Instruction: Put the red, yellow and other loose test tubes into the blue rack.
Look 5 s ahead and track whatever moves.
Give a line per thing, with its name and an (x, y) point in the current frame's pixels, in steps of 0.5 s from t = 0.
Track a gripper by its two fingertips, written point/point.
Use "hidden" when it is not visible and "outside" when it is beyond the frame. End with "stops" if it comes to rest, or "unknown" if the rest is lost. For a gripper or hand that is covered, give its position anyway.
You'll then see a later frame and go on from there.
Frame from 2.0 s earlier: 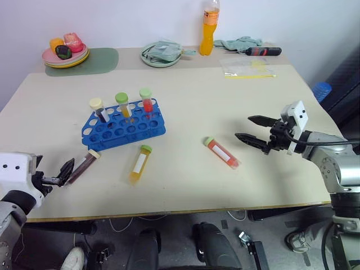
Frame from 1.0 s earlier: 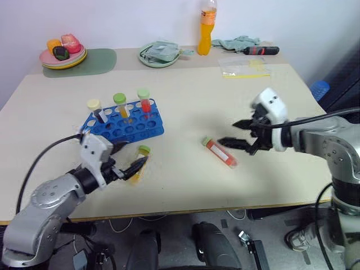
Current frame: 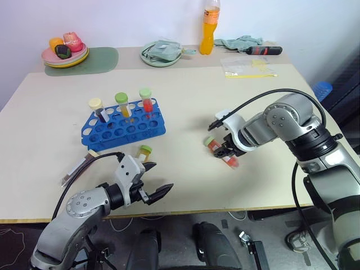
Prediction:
red test tube with light green cap: (222, 153) (176, 111) (138, 95) (148, 106) (148, 109) (150, 116) (154, 118) (149, 119) (152, 118) (153, 118) (156, 118)
yellow test tube with green cap: (140, 164) (140, 164) (140, 164) (140, 164) (140, 164) (140, 164) (140, 164) (140, 164) (137, 158) (123, 128) (120, 107)
left gripper: (157, 164)/(174, 184) (125, 144)/(147, 157) (98, 138)/(124, 146) (94, 137)/(121, 146) (100, 137)/(127, 146) (104, 141)/(130, 150) (116, 140)/(142, 147) (129, 159)/(152, 168) (130, 155)/(144, 160) (117, 124)/(129, 128) (113, 103)/(127, 104)
right gripper: (226, 147)/(215, 155) (181, 106)/(169, 115) (142, 90)/(129, 96) (152, 100)/(141, 107) (152, 101)/(140, 108) (153, 100)/(137, 111) (157, 89)/(136, 106) (184, 115)/(182, 148) (184, 139)/(185, 171) (188, 136)/(183, 164) (196, 130)/(182, 147)

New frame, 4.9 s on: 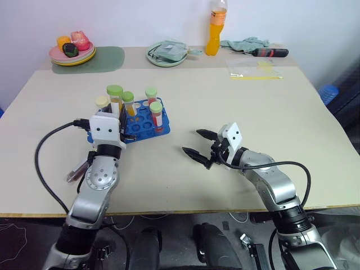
yellow test tube with green cap: (117, 107) (129, 108) (132, 112) (132, 116) (132, 120) (132, 122) (132, 122) (128, 123) (128, 123) (133, 122) (133, 122)
dark brown test tube with cream cap: (85, 166) (85, 166) (85, 166) (85, 166) (85, 166) (85, 166) (84, 166) (80, 168) (80, 168) (113, 143) (109, 124)
left gripper: (110, 102)/(124, 104) (122, 105)/(135, 104) (126, 107)/(139, 107) (124, 108)/(142, 109) (123, 110)/(145, 110) (106, 106)/(135, 109) (57, 99)/(92, 104) (61, 156)/(85, 169) (78, 160)/(92, 165) (110, 135)/(121, 144) (103, 117)/(116, 119)
right gripper: (196, 130)/(182, 147) (197, 131)/(183, 146) (197, 131)/(183, 147) (197, 131)/(182, 147) (196, 131)/(181, 148) (196, 132)/(182, 150) (195, 140)/(186, 162) (188, 155)/(189, 186) (186, 157)/(183, 189) (185, 156)/(182, 188) (184, 150)/(179, 179)

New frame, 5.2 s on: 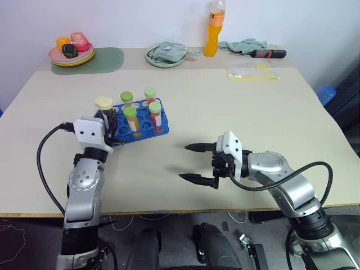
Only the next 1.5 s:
dark brown test tube with cream cap: (108, 116) (107, 117) (107, 121) (105, 127)
left gripper: (100, 110)/(114, 110) (99, 110)/(114, 110) (97, 112)/(114, 113) (90, 113)/(119, 115)

